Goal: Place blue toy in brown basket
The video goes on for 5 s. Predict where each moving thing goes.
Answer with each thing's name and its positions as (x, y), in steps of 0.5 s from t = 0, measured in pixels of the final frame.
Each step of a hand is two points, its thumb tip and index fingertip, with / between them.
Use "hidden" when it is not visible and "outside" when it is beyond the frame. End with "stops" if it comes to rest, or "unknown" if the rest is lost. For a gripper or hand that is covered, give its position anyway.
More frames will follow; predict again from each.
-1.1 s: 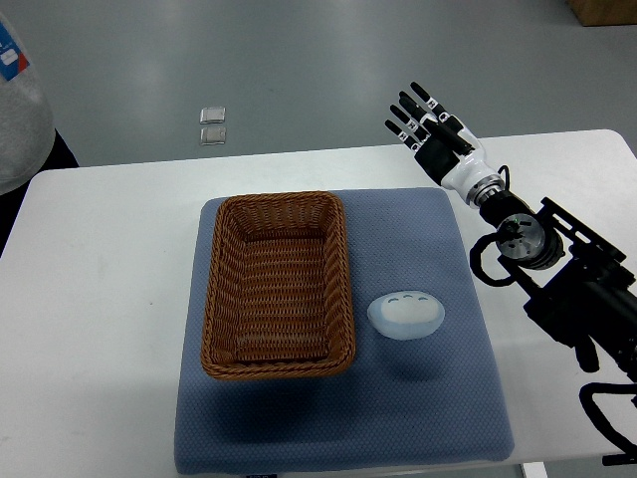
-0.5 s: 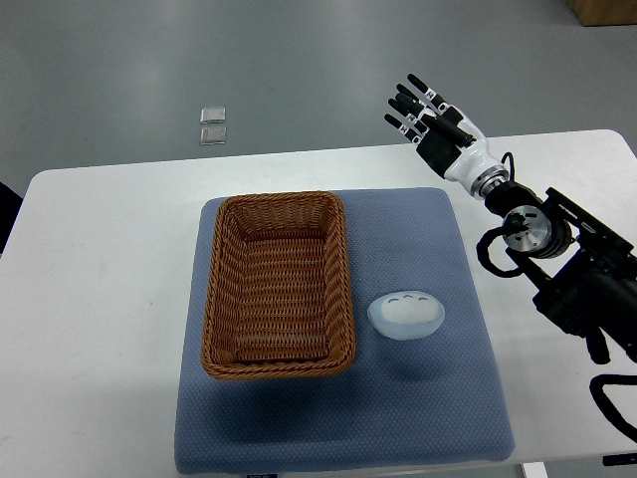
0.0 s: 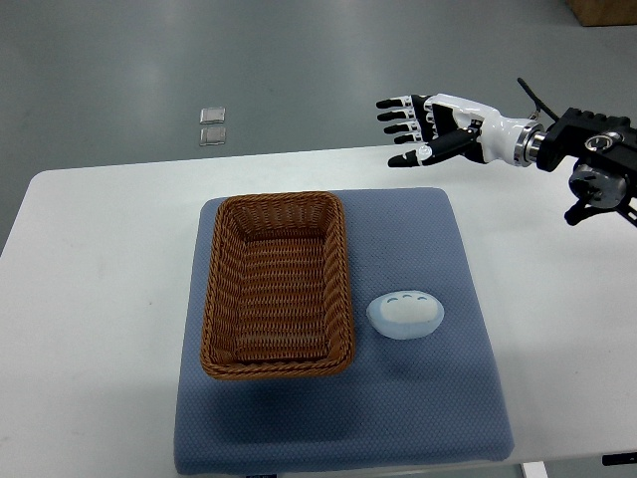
light blue oval plush toy: (405, 315) (405, 315) (405, 315) (405, 315) (405, 315) (410, 311) (395, 244) (314, 226) (258, 280) (258, 296) (258, 299)
black and white five-fingered robot hand: (390, 162)/(378, 104) (438, 270)/(386, 213) (428, 307)/(379, 251) (424, 328)/(378, 271) (420, 338)/(380, 284) (415, 327)/(392, 288) (398, 252)/(381, 219) (317, 234)/(300, 199) (262, 288)/(246, 255) (266, 301)/(245, 263) (279, 288)/(244, 238)

